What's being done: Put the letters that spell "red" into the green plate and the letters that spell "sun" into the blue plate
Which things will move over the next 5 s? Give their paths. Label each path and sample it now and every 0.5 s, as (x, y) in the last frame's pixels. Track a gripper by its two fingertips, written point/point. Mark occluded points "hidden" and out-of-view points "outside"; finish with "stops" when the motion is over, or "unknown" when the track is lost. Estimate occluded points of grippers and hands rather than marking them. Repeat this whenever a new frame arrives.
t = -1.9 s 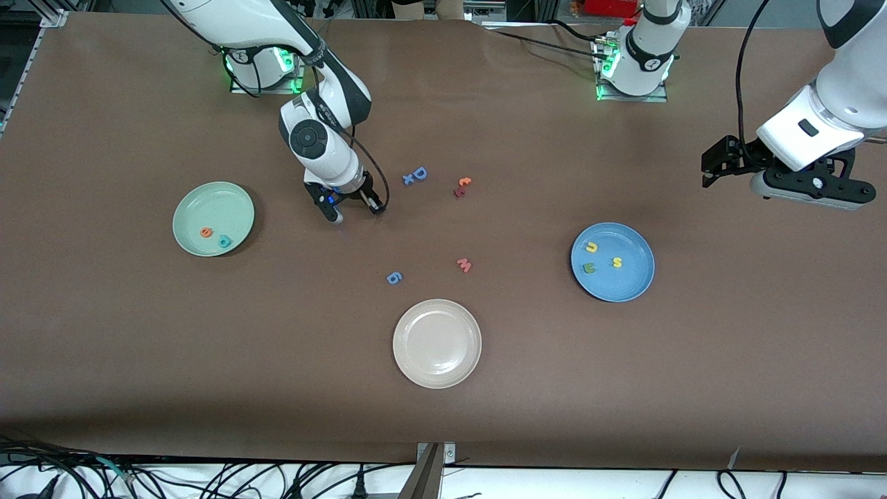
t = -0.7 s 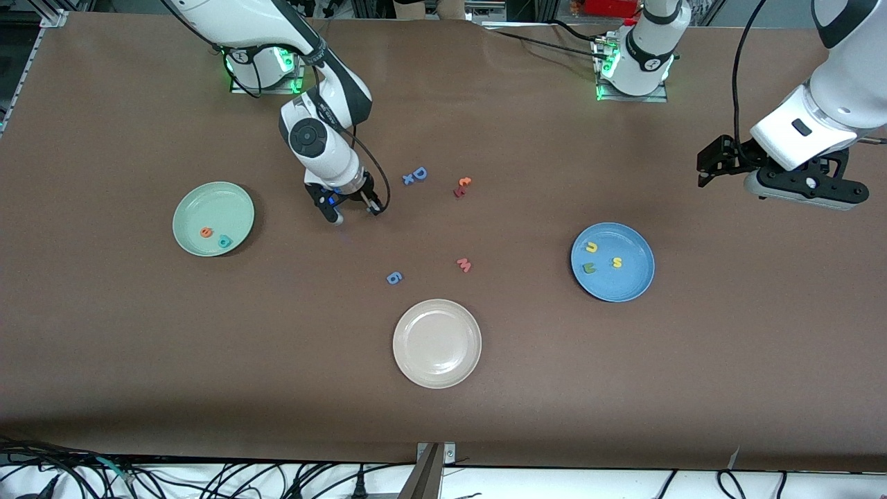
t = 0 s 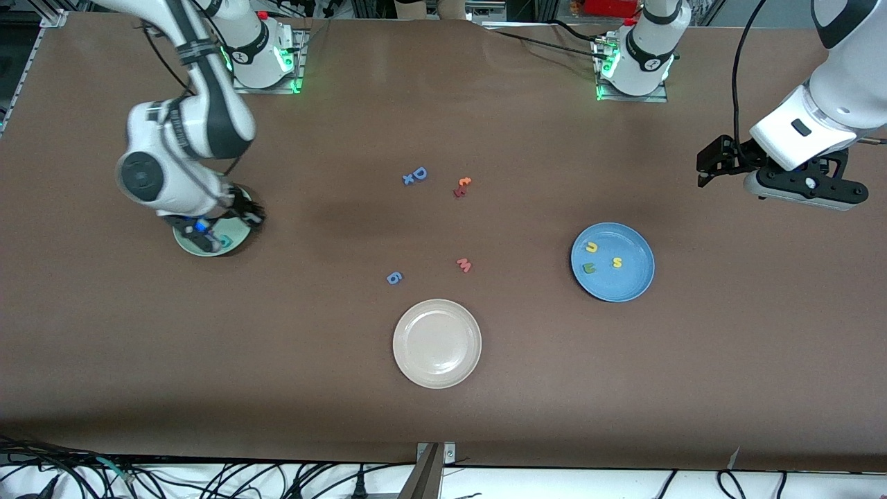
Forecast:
robot's right gripper: (253, 208)/(256, 210) (211, 201)/(214, 203) (211, 207)/(216, 211) (188, 212)/(216, 228) (147, 200)/(187, 217) (130, 194)/(176, 205) (121, 194)/(172, 198) (126, 197)/(178, 200) stops

